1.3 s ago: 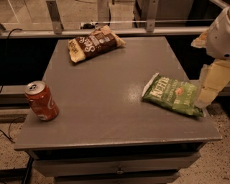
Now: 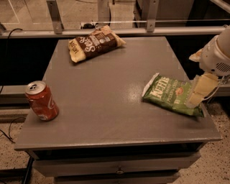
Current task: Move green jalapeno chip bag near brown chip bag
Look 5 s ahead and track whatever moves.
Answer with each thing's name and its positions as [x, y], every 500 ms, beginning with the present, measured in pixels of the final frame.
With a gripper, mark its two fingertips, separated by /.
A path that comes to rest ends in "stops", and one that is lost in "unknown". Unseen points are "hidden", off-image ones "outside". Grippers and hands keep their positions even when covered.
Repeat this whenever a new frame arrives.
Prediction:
green jalapeno chip bag: [172, 96] [172, 95] [172, 92] [171, 87] [170, 75] [169, 74] [163, 71] [147, 58] [135, 48] [129, 46] [125, 46]
robot gripper: [189, 105]/[190, 58] [188, 106]/[191, 67] [185, 103]/[188, 77] [183, 96]/[186, 81] [183, 82]/[185, 73] [181, 77]/[184, 71] [175, 74]/[178, 68] [158, 61]/[160, 56] [145, 51]/[147, 46] [138, 49]/[139, 44] [133, 49]/[135, 44]

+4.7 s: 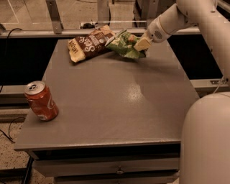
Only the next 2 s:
robot gripper: [135, 48]/[137, 43] [132, 50]/[136, 41] [130, 55]/[140, 33] [145, 57]/[155, 28] [170, 57]/[175, 28]

